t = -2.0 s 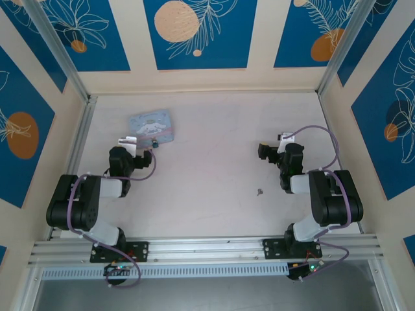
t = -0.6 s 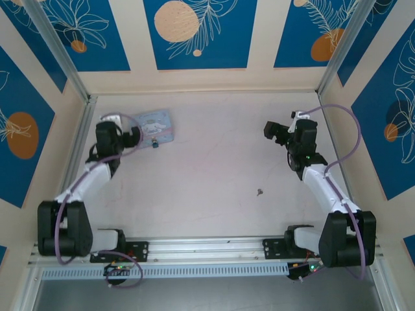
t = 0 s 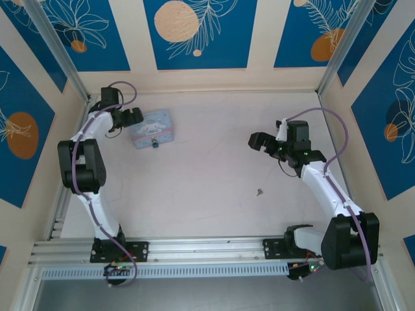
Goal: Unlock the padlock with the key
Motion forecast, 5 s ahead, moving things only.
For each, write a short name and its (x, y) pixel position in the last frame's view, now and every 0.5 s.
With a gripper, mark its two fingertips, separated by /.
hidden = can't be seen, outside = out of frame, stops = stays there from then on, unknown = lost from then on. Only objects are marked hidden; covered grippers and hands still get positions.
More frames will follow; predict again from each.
light blue tin box: (152, 128) (177, 136) (203, 143) (213, 146) (210, 147) (207, 150) (205, 154) stops
small blue padlock: (155, 143) (179, 151) (203, 159) (213, 163) (211, 163) (207, 167) (205, 172) stops
robot's left gripper: (119, 126)/(138, 119) (144, 125)/(161, 118) (184, 151)/(202, 148) (174, 152)/(192, 145) (181, 147)/(198, 138) (185, 154)/(201, 144) (183, 160)/(199, 152) (166, 160)/(185, 151) (171, 171)/(189, 163) (174, 172)/(192, 163) (175, 171)/(193, 162)
robot's right gripper: (251, 140)/(269, 146) (245, 151)/(263, 158) (243, 150)/(261, 159) (232, 131)/(248, 141) (215, 135)/(231, 145) (210, 144)/(226, 153) (210, 149)/(226, 159) (233, 147)/(250, 158) (259, 181)/(269, 188) (256, 186)/(265, 191) (257, 191)/(259, 192)

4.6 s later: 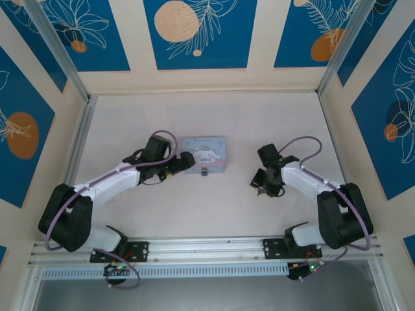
small metal key: (260, 192) (254, 191) (239, 189) (231, 189) (231, 189) (231, 189) (231, 190) (231, 194) (231, 194) (229, 194) hidden
robot's right gripper: (256, 186)/(264, 191) (256, 191)/(256, 191) (234, 188)/(243, 191) (227, 181)/(240, 184) (224, 183)/(234, 184) (221, 184)/(231, 184) (222, 188)/(232, 188) (222, 194)/(232, 193) (224, 193)/(233, 193) (227, 192)/(231, 192) (231, 189)/(231, 189)

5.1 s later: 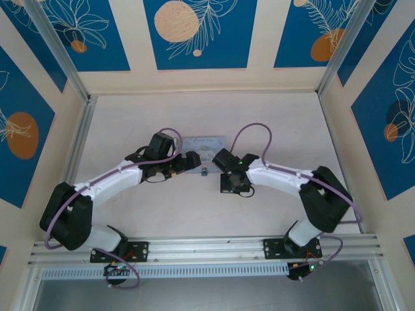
small metal key: hidden hidden (224, 171) (219, 169) (216, 165) (213, 161) (212, 158) (211, 155) (207, 149) (205, 142) (207, 138)
robot's left gripper: (182, 171)/(199, 163) (191, 165)/(207, 157) (196, 166)/(208, 155) (202, 157)/(213, 147) (209, 155)/(216, 148) (211, 154)/(216, 149) (214, 155)/(216, 153) (215, 154)/(215, 154) (207, 149)/(207, 149) (205, 139)/(205, 139) (204, 132)/(204, 132)
robot's right gripper: (231, 188)/(231, 188) (221, 181)/(221, 181) (225, 169)/(225, 169) (220, 168)/(220, 168) (215, 166)/(215, 166) (213, 164)/(213, 164) (212, 162)/(212, 162) (213, 160)/(214, 162) (229, 151)/(234, 156) (224, 138)/(229, 145) (214, 129)/(216, 135)

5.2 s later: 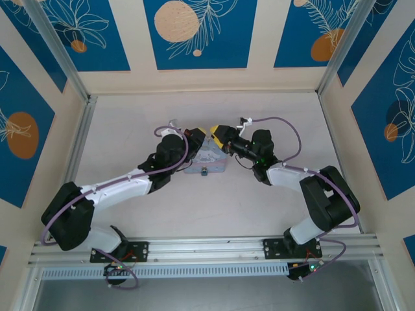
small metal key: (208, 137) (208, 137) (208, 137) (208, 137) (211, 138) (220, 146) (226, 154) (221, 152) (218, 150) stops
robot's left gripper: (204, 132)/(204, 132) (204, 131)/(204, 131) (205, 132)/(205, 132) (205, 133)/(205, 133) (202, 138)/(208, 128) (187, 148)/(202, 138) (190, 177)/(209, 180) (196, 176)/(214, 179) (198, 171)/(214, 174) (205, 168)/(220, 170) (209, 167)/(223, 166)
robot's right gripper: (211, 129)/(213, 134) (208, 132)/(209, 136) (208, 135)/(209, 138) (208, 136)/(208, 138) (212, 136)/(212, 136) (224, 144)/(224, 144) (229, 151)/(229, 151) (223, 149)/(223, 149) (219, 146)/(219, 146) stops

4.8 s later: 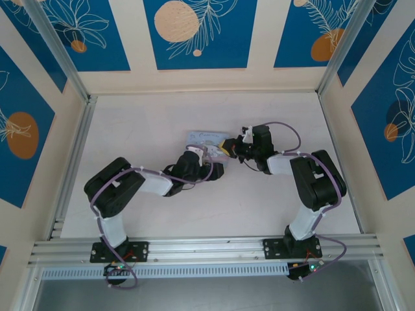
small metal key: (217, 148) (217, 148) (217, 148) (218, 148) (218, 149) (219, 149) (223, 150) (224, 168) (222, 169) (221, 163) (220, 160)
robot's left gripper: (208, 168)/(222, 168) (210, 168)/(222, 166) (211, 169)/(221, 166) (211, 170)/(220, 166) (211, 168)/(217, 166) (212, 167)/(214, 167) (213, 169)/(214, 169) (213, 166)/(213, 165) (211, 162)/(212, 161) (210, 157)/(211, 156) (210, 154)/(211, 153)
robot's right gripper: (220, 145)/(220, 145) (221, 146)/(221, 146) (221, 146)/(221, 146) (221, 146)/(221, 146) (222, 147)/(222, 147) (222, 147)/(222, 147) (226, 141)/(226, 141) (226, 170)/(226, 170) (225, 169)/(225, 169) (224, 162)/(224, 162) (224, 161)/(224, 161)

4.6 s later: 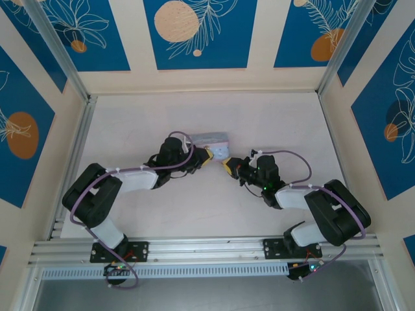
small metal key: (221, 162) (220, 160) (218, 158) (217, 157) (217, 157) (217, 156) (216, 156) (216, 155) (216, 155) (215, 154) (213, 152)
robot's right gripper: (224, 162)/(224, 162) (223, 161)/(223, 161) (221, 157)/(221, 157) (221, 156)/(221, 156) (221, 156)/(221, 156) (221, 156)/(221, 156) (220, 156)/(220, 156) (219, 155)/(219, 155) (219, 153)/(219, 153) stops

